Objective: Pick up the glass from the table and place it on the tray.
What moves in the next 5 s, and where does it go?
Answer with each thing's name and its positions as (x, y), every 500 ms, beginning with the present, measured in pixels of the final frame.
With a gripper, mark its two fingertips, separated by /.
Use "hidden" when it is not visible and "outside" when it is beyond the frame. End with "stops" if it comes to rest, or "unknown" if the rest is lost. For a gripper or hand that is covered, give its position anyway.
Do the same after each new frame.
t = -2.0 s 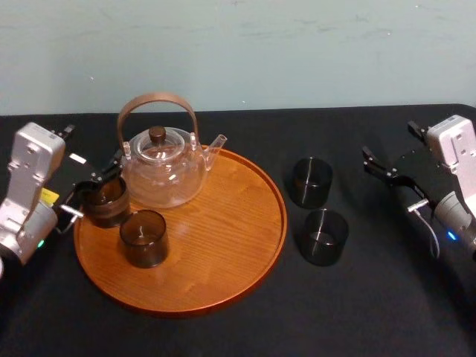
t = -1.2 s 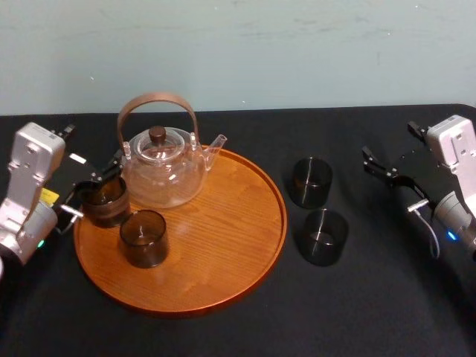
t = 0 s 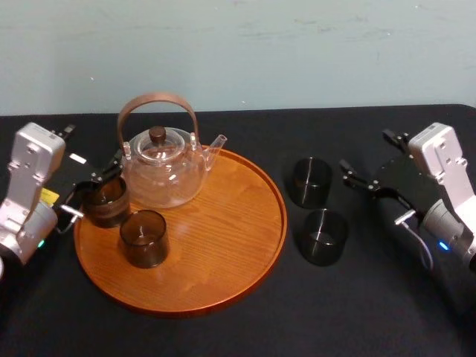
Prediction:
dark tinted glass: (324, 237) (324, 237) (324, 237) (324, 237) (324, 237) (324, 237) (324, 237) (324, 237) (324, 232) (321, 228) (322, 227)
robot's right gripper: (343, 158)/(383, 131) (315, 185)/(354, 153) (291, 219)/(326, 186) (304, 226)/(340, 197) (320, 229)/(357, 202) (314, 243)/(349, 217) (312, 249)/(347, 224) (310, 244)/(344, 221) (300, 236)/(333, 213) (298, 235)/(329, 213) (299, 234)/(329, 213)

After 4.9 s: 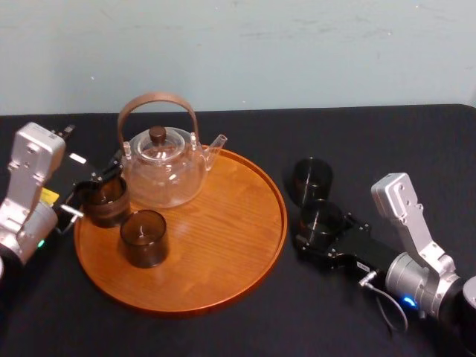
dark tinted glass: (321, 228) (324, 225) (280, 220) (231, 225) (210, 233) (208, 239) (206, 244) (204, 249) stops
robot's right gripper: (299, 234)/(329, 213) (301, 231)/(330, 211) (253, 231)/(281, 205) (199, 239)/(225, 209) (186, 247)/(211, 217) (187, 254)/(211, 224) (186, 254)/(211, 224) (186, 255)/(213, 222) (187, 231)/(215, 195) (218, 235)/(247, 199) (273, 236)/(304, 205)

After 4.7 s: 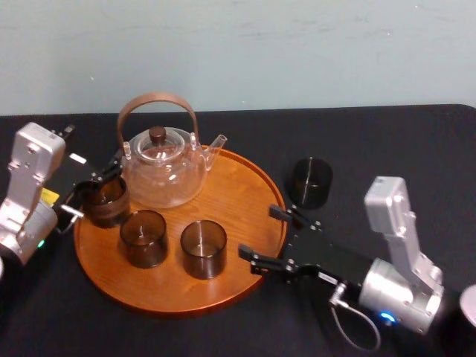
robot's right gripper: (239, 241)/(268, 206) (291, 225)/(323, 199) (320, 201)/(353, 182) (324, 189)/(357, 173) (326, 188)/(359, 173) (326, 188)/(359, 173) (321, 186)/(353, 171) (317, 176)/(348, 161) (309, 174)/(339, 159) (304, 173)/(334, 157) (300, 171)/(329, 155)

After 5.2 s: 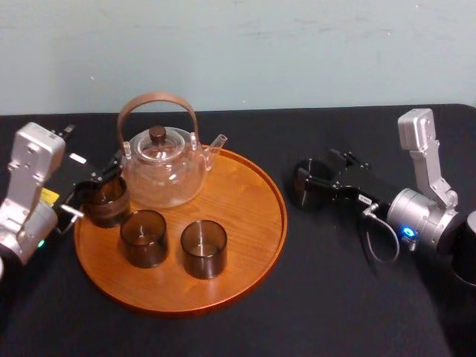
dark tinted glass: (311, 184) (311, 184) (310, 185) (310, 185) (309, 185) (309, 186) (309, 186) (309, 185) (303, 180) (296, 175) (289, 170)
robot's right gripper: (300, 167)/(329, 150) (298, 165)/(327, 148) (294, 171)/(323, 154) (292, 171)/(321, 154) (293, 173)/(322, 157) (291, 177)/(319, 161) (290, 181)/(319, 165) (288, 182)/(316, 166) (288, 181)/(314, 166) (287, 176)/(313, 160) (269, 169)/(294, 150)

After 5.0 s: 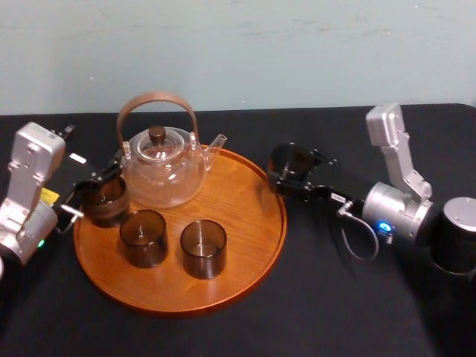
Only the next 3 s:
dark tinted glass: (289, 170) (276, 176) (262, 181) (248, 187) stops
robot's right gripper: (269, 169)/(294, 150) (239, 172)/(263, 152) (230, 184)/(253, 164) (228, 188)/(251, 167) (230, 181)/(255, 158) (266, 158)/(292, 135) (307, 160)/(336, 142)

